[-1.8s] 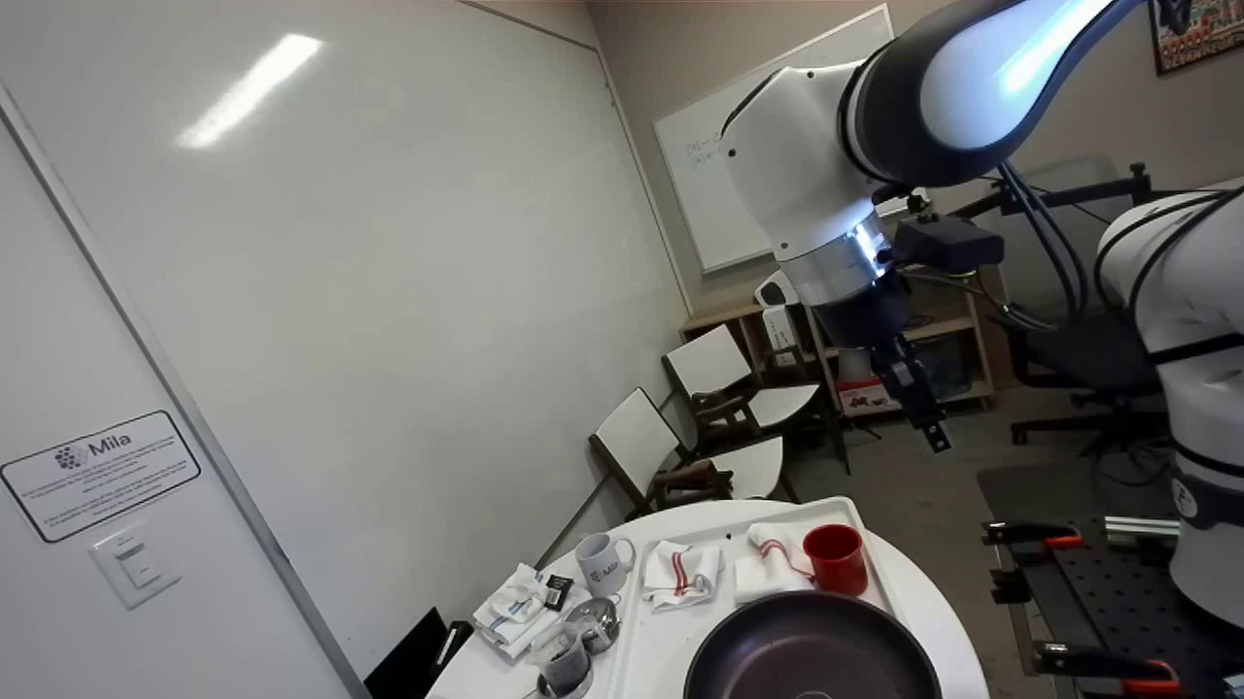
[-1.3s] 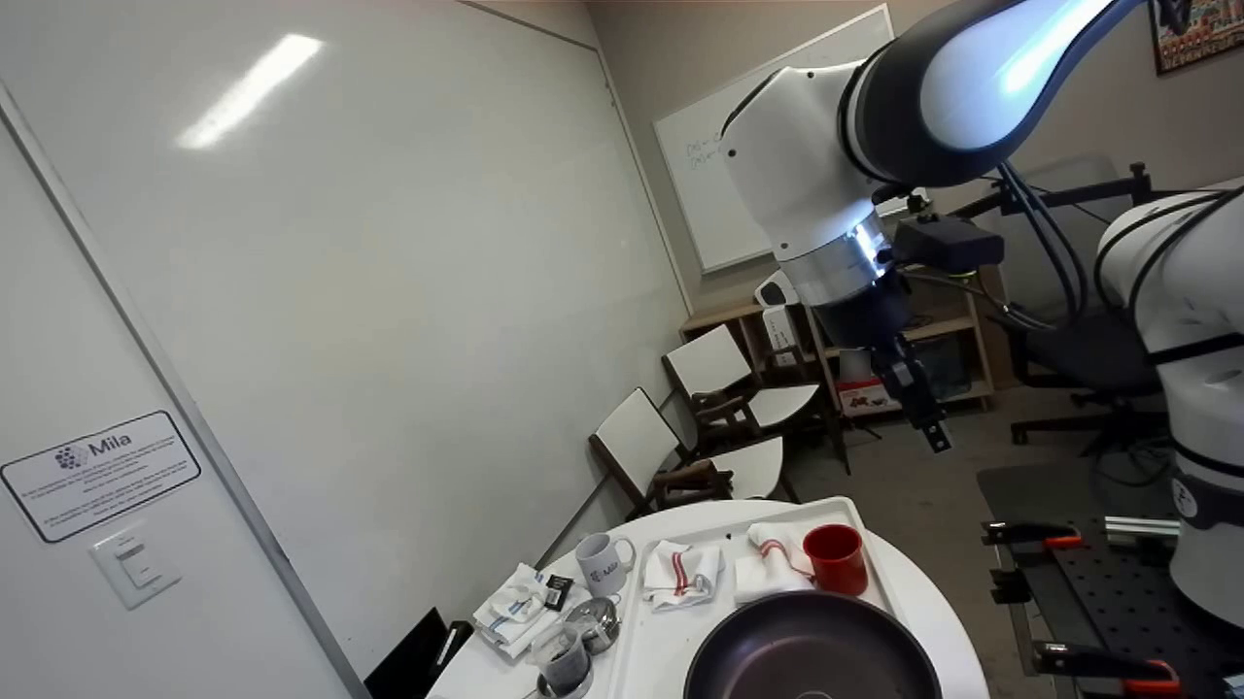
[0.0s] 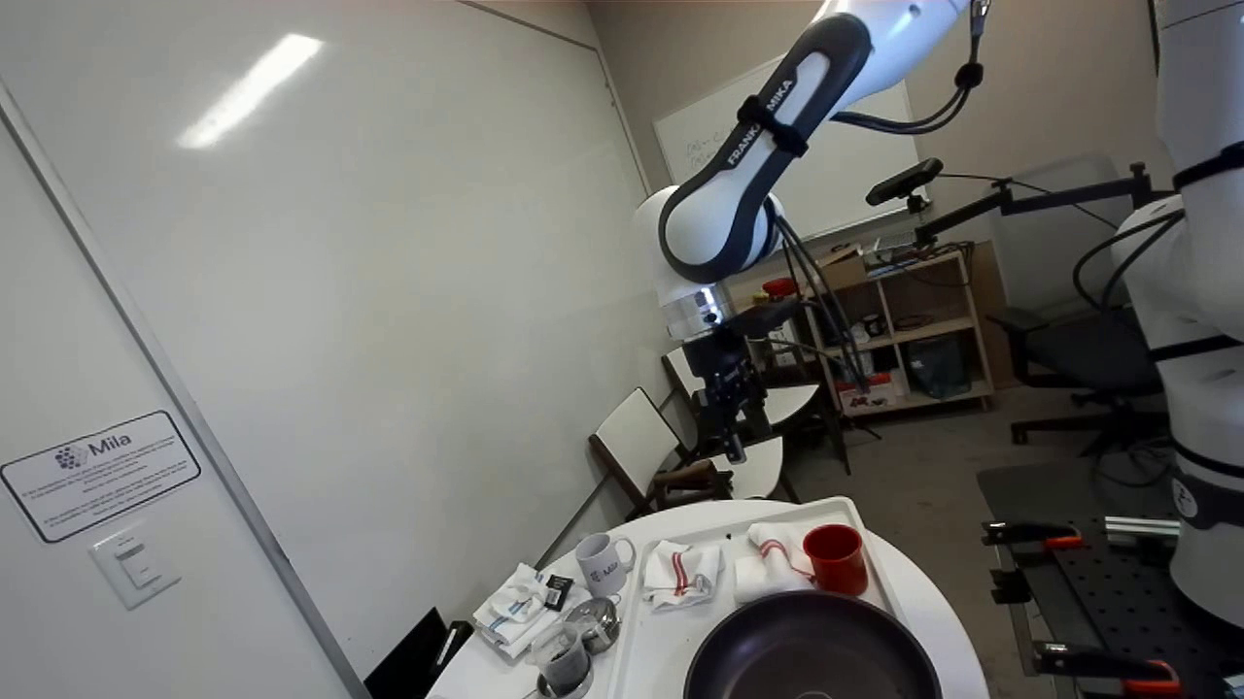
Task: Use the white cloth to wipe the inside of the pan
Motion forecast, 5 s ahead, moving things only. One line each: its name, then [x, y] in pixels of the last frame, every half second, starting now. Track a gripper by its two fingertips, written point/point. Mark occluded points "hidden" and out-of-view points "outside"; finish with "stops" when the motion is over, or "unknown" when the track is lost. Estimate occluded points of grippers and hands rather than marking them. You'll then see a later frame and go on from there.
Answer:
gripper: [764, 434]/[740, 461] [738, 463]/[705, 484] [740, 467]/[706, 489] [729, 462]/[695, 482] [705, 483]/[672, 505] [696, 511]/[664, 534] [699, 521]/[667, 542] [705, 531]/[674, 553] [707, 536]/[676, 559] [715, 545]/[684, 568] [721, 556]/[691, 579]

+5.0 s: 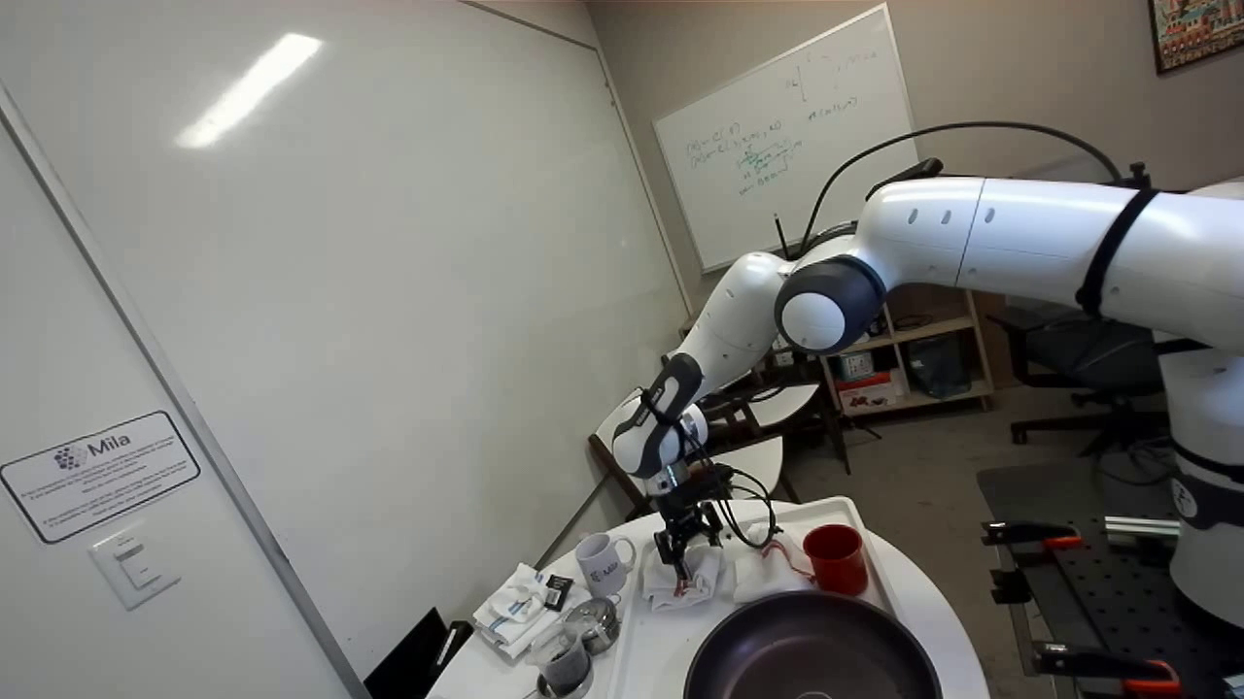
white cloth with red stripes: [682, 575] [690, 575] [676, 565] [673, 556] [693, 553] [717, 551] [758, 563] [802, 572] [802, 584] [776, 631] [778, 663]
gripper: [721, 556]/[691, 579] [718, 562]/[703, 573] [709, 563]/[704, 567] [687, 534]/[681, 538] [712, 533]/[708, 539] [739, 532]/[736, 538] [780, 545]/[779, 553] [838, 554]/[838, 564] [837, 562]/[837, 573] [800, 605]/[800, 615] [798, 645]/[799, 655]

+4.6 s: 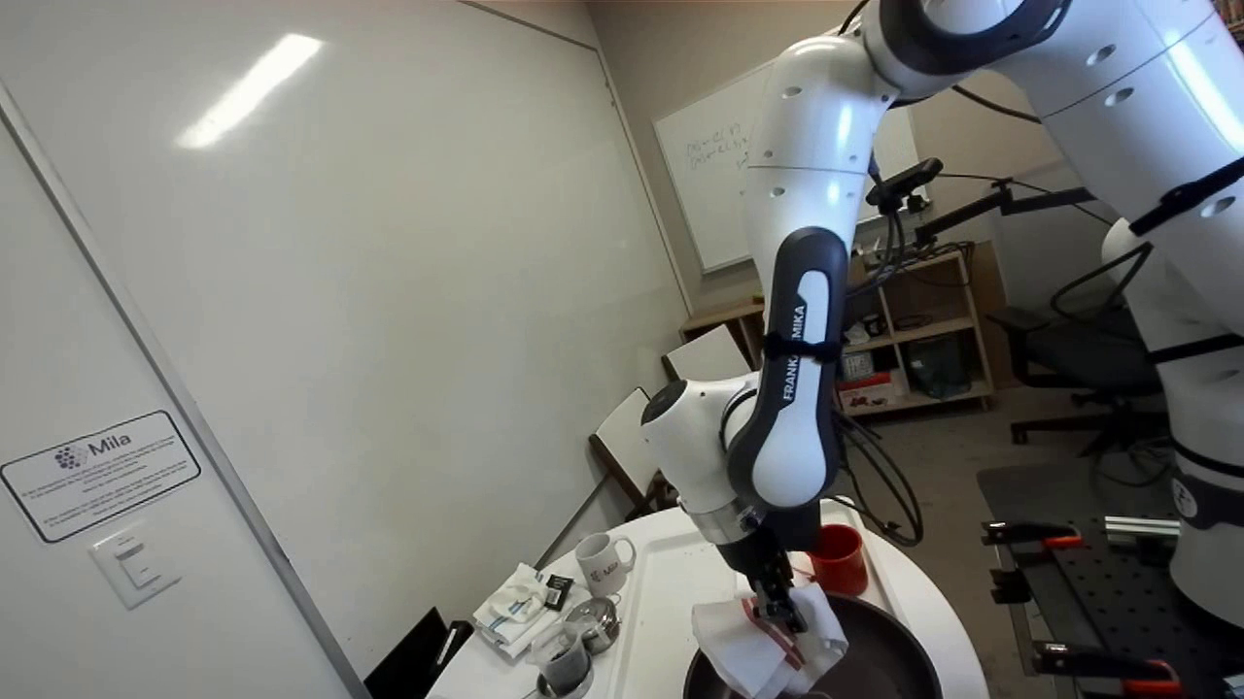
white cloth with red stripes: [770, 643] [781, 668] [790, 678] [797, 685] [793, 688] [787, 693] [786, 695] [785, 697] hidden [774, 697] [788, 686]
gripper: [797, 615]/[797, 626] [803, 650]/[804, 660] [819, 669]/[820, 680] [821, 676]/[822, 686] [818, 680]/[819, 691] [816, 695]/outside [816, 694]/outside outside outside outside [814, 694]/outside

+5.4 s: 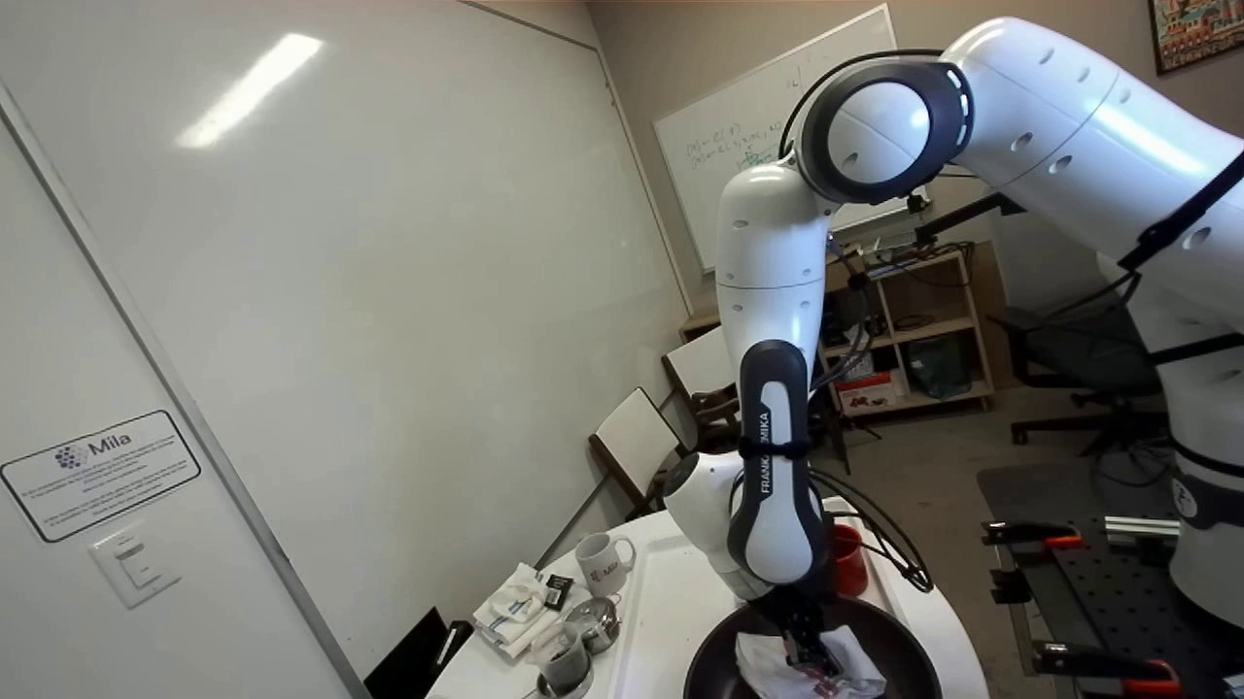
white cloth with red stripes: [809, 670] [820, 668] [822, 697] hidden hidden [872, 695] [877, 694] [859, 693] [816, 678] hidden hidden
gripper: [833, 660]/[833, 670] [843, 656]/[843, 667] outside outside outside [914, 697]/outside [915, 697]/outside [891, 688]/outside [837, 661]/[840, 673] [800, 645]/[801, 657] [778, 660]/[780, 671]

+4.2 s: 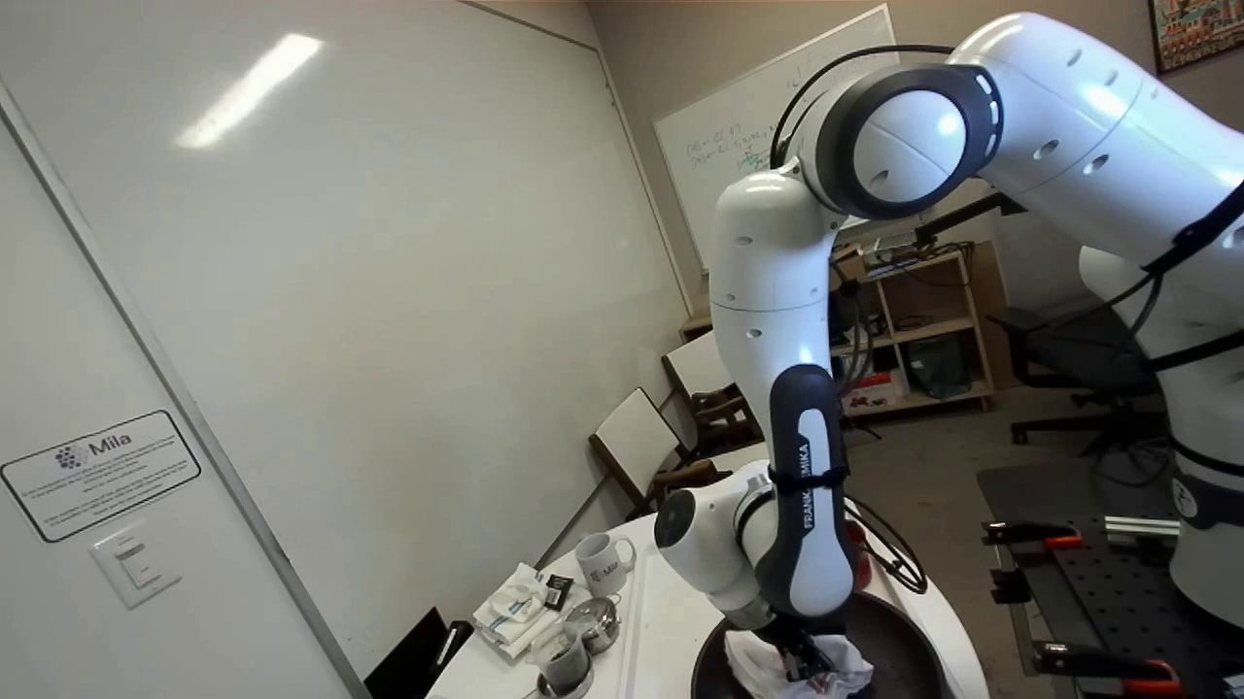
white cloth with red stripes: [797, 670] hidden hidden hidden hidden [761, 647] [766, 592] [767, 595] [750, 579] [699, 537] [675, 530]
gripper: [821, 653]/[823, 665] [789, 645]/[790, 656] [772, 683]/[773, 695] outside outside [786, 628]/[788, 640] [790, 574]/[790, 584] [793, 576]/[793, 585] [777, 563]/[776, 571] [724, 522]/[722, 529] [698, 515]/[694, 521]

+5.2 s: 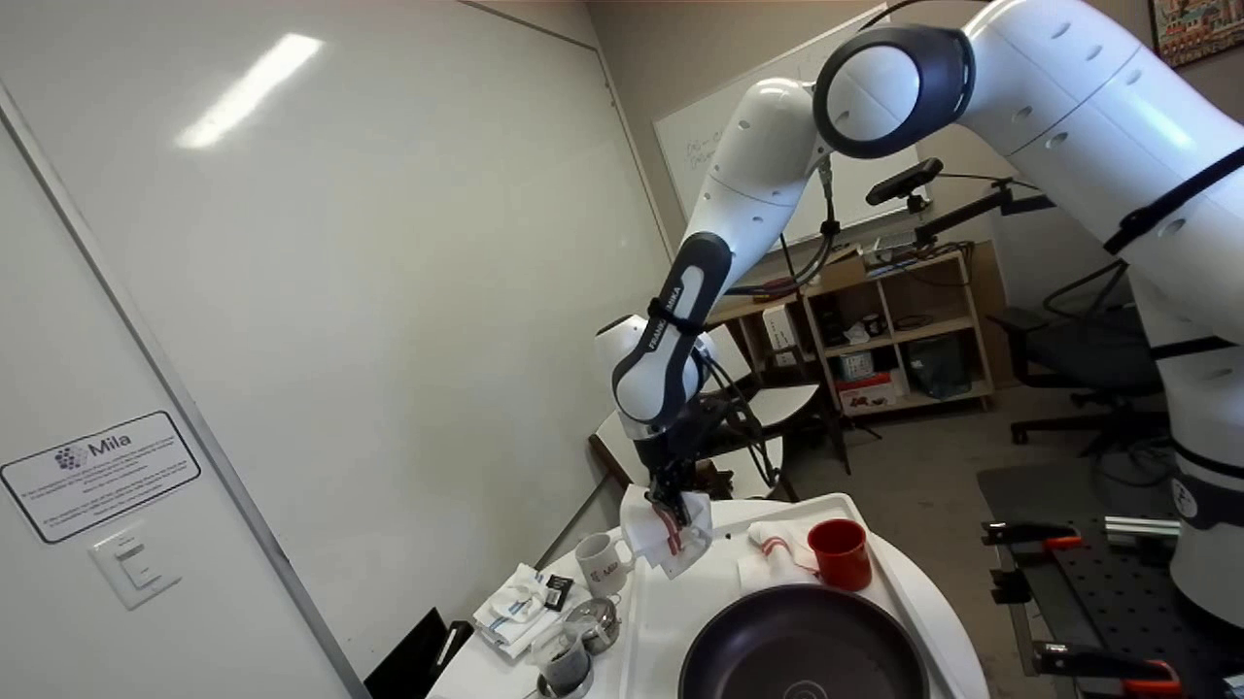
white cloth with red stripes: [667, 528] [660, 535] [654, 541] [666, 540] [672, 555] [683, 567] [694, 576] stops
gripper: [691, 517]/[686, 523] [680, 533]/[675, 538] [676, 534]/[671, 539] [689, 527]/[684, 532] [695, 542]/[689, 546] [707, 561]/[702, 566] [718, 568]/[713, 574] [724, 559]/[707, 576] [716, 537]/[688, 565] [692, 504]/[663, 531] [690, 492]/[665, 522]

